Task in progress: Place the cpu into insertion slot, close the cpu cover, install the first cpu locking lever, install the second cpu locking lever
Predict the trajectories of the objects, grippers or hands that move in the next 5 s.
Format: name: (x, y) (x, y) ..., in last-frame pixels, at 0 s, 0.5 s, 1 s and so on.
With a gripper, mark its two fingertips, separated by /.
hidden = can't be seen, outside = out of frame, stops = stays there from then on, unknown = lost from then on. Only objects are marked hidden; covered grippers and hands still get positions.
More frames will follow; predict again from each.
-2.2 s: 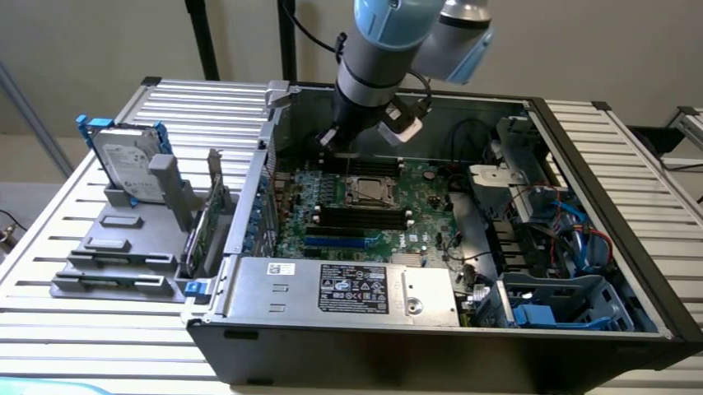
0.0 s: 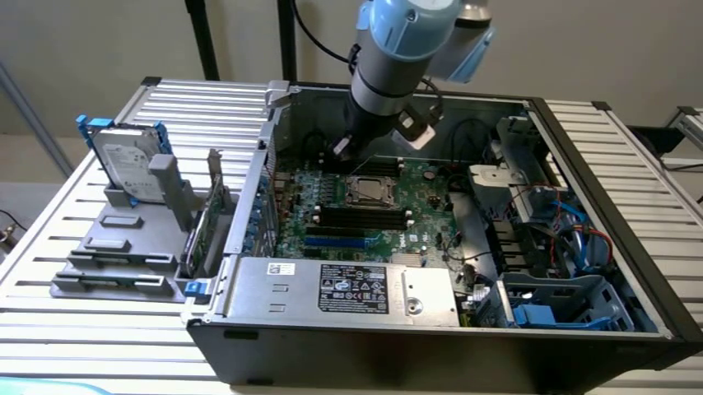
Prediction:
gripper: (353, 157)/(353, 157) (352, 161)/(352, 161) (351, 165)/(351, 165) (350, 169)/(350, 169) (350, 170)/(350, 170) (350, 171)/(350, 171) (350, 170)/(350, 170) (350, 171)/(350, 171) (351, 172)/(351, 171) stops

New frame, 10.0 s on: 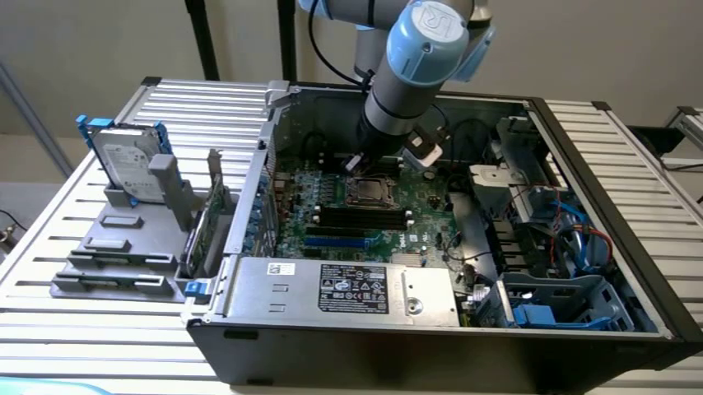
gripper: (361, 175)/(362, 175) (361, 174)/(361, 174) (361, 174)/(361, 174) (363, 174)/(363, 174) (365, 174)/(365, 174) (367, 174)/(367, 174) (369, 175)/(369, 175) (370, 176)/(370, 175) (372, 176)/(372, 176) stops

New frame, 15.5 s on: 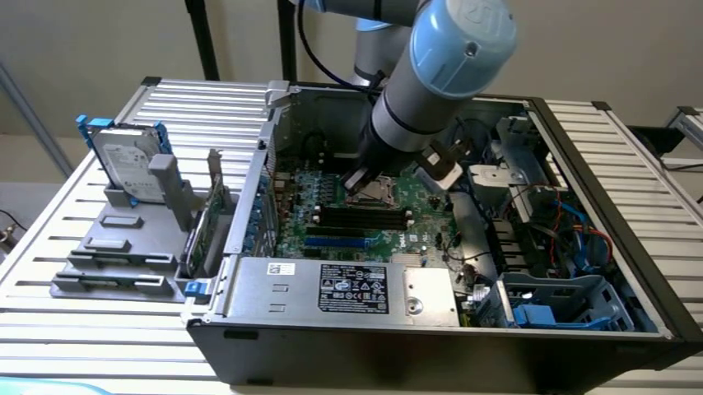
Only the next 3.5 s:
gripper: (360, 186)/(361, 186) (358, 188)/(358, 188) (356, 188)/(356, 188) (354, 189)/(355, 189) (351, 191)/(351, 191) (348, 194)/(348, 194) stops

